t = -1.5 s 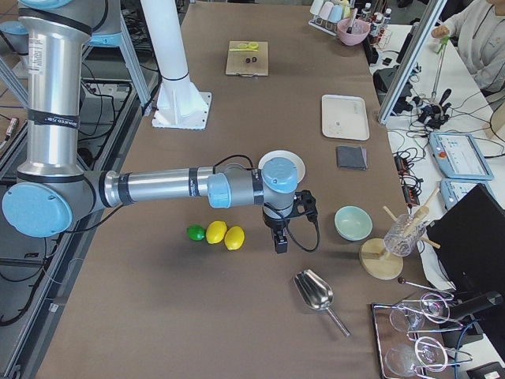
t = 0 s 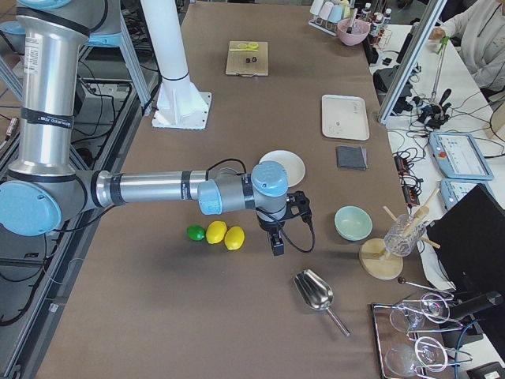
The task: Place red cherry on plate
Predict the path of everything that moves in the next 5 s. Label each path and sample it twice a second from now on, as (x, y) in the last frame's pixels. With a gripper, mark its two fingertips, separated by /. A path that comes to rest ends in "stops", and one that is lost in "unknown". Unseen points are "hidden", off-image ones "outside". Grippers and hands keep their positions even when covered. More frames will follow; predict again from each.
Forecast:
round white plate: (282, 169) (282, 169) (282, 169) (282, 169) (282, 169) (282, 169) (282, 169) (282, 169) (282, 160) (281, 140) (271, 124)
robot's left gripper: outside outside outside outside outside outside outside outside outside (278, 1)/(278, 5) (269, 27)/(270, 30)
robot's right gripper: (269, 225)/(276, 250) (266, 228)/(274, 253) (265, 227)/(273, 252) (264, 212)/(274, 236) (266, 189)/(274, 210) (273, 179)/(280, 198) (284, 179)/(290, 197) (285, 185)/(288, 193) (286, 183)/(287, 184) (284, 154)/(284, 155) (269, 131)/(269, 132)

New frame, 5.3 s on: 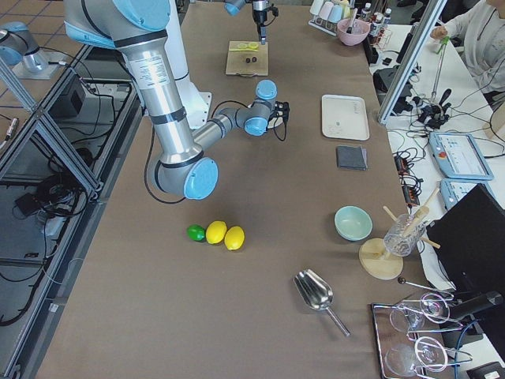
dark red cherry: (248, 60) (248, 60) (248, 60) (248, 60) (249, 61) (250, 64) (252, 67) (255, 90) (256, 105) (254, 109) (253, 113)
dark red cherry: (254, 59) (254, 59) (254, 59) (254, 59) (255, 60) (257, 63) (259, 65) (262, 88) (264, 103) (262, 107) (261, 112)
robot's left gripper: (262, 39)/(264, 43) (255, 51)/(257, 55) (255, 55)/(256, 58) (255, 58)/(256, 59) (256, 58)/(256, 59) (256, 58)/(256, 59) (260, 63)/(261, 64) (268, 84)/(269, 85) (264, 104)/(265, 105) (262, 107)/(263, 109) (268, 84)/(274, 89)
robot's right gripper: (265, 128)/(265, 129) (262, 127)/(262, 128) (261, 127)/(261, 128) (262, 121)/(262, 130) (267, 114)/(267, 130) (272, 119)/(271, 136) (277, 139)/(277, 157) (275, 162)/(278, 182) (274, 171)/(277, 191) stops

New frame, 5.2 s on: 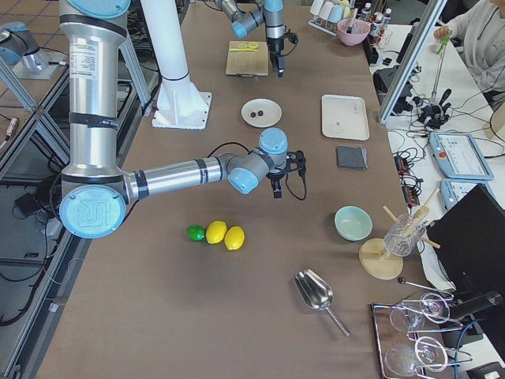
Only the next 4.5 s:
robot's left gripper: (276, 71)/(281, 76) (293, 25)/(292, 34) outside/(291, 4) outside stops
robot's right gripper: (274, 174)/(277, 194) (283, 194)/(288, 216) (287, 215)/(295, 240) (282, 224)/(289, 250) (275, 226)/(281, 253) (287, 225)/(293, 251) (294, 224)/(301, 250) (292, 225)/(298, 251) stops

